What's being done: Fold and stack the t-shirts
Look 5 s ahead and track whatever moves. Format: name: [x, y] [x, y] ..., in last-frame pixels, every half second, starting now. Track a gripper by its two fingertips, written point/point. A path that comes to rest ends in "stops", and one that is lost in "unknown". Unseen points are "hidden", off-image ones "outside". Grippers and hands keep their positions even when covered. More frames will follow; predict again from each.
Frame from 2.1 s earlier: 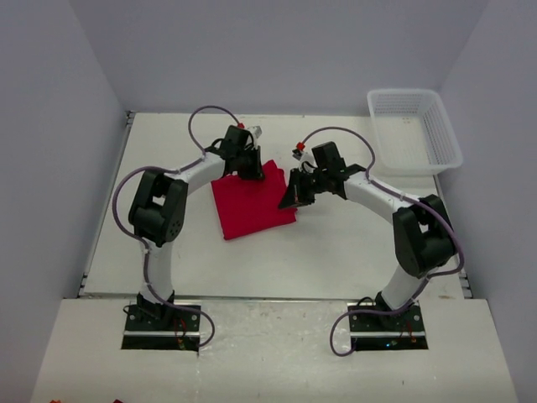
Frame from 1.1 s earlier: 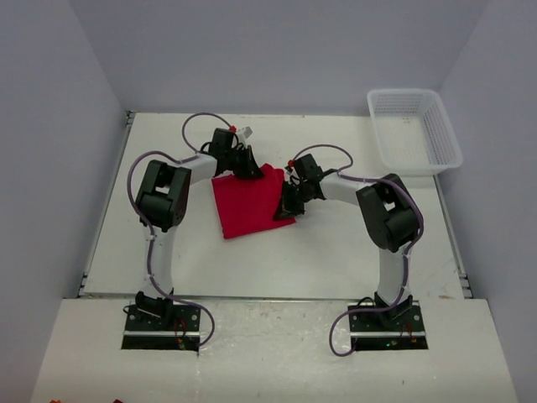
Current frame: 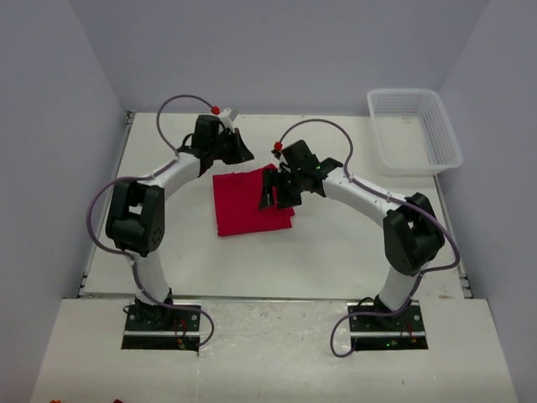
robot's left gripper: [254, 157]/[254, 157] [253, 205]/[253, 205] [249, 216]/[249, 216] [247, 223]/[247, 223] [247, 224]/[247, 224] [243, 222]/[250, 221] [210, 188]/[235, 184] [201, 197]/[222, 190] [206, 212]/[224, 203] [217, 210]/[232, 200] [232, 205]/[244, 197]
robot's right gripper: [260, 207]/[276, 207] [266, 170]/[266, 170] [263, 172]/[263, 172] [272, 174]/[272, 174] [286, 173]/[286, 173] [293, 158]/[301, 160] [302, 192]/[309, 193] [278, 199]/[278, 199] [267, 193]/[267, 193] [267, 192]/[267, 192] [272, 196]/[272, 196]

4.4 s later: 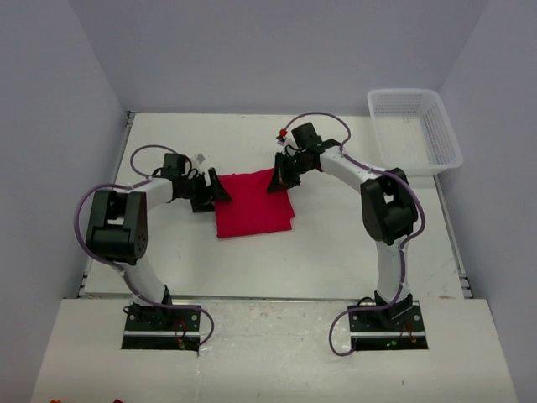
folded red t-shirt: [253, 203] [255, 202] [262, 200] [249, 185] [236, 170] [214, 158] [191, 151] [176, 145] [169, 141] stops
robot's left gripper: [217, 210]/[232, 200] [229, 206]/[242, 198] [241, 204]/[242, 203] [239, 198]/[239, 198] [219, 167]/[219, 167] [194, 151]/[194, 151] [162, 142]/[162, 142] [156, 142]/[156, 142] [141, 137]/[141, 137] [127, 137]/[149, 137] [120, 111]/[147, 111]
robot's right gripper: [267, 192]/[267, 192] [270, 195]/[270, 195] [280, 194]/[280, 194] [293, 203]/[293, 203] [307, 212]/[307, 212] [309, 230]/[309, 230] [315, 232]/[315, 232] [319, 233]/[319, 233] stops

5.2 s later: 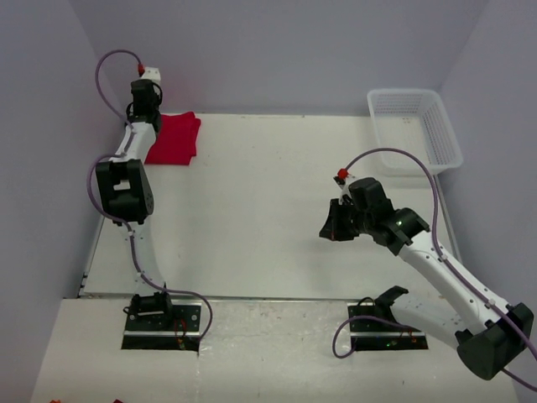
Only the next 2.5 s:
robot's left gripper: [139, 109]/[145, 109] [163, 125]/[163, 125] [166, 136]/[166, 136] [161, 134]/[161, 134] [152, 122]/[172, 118] [175, 99]/[197, 98]

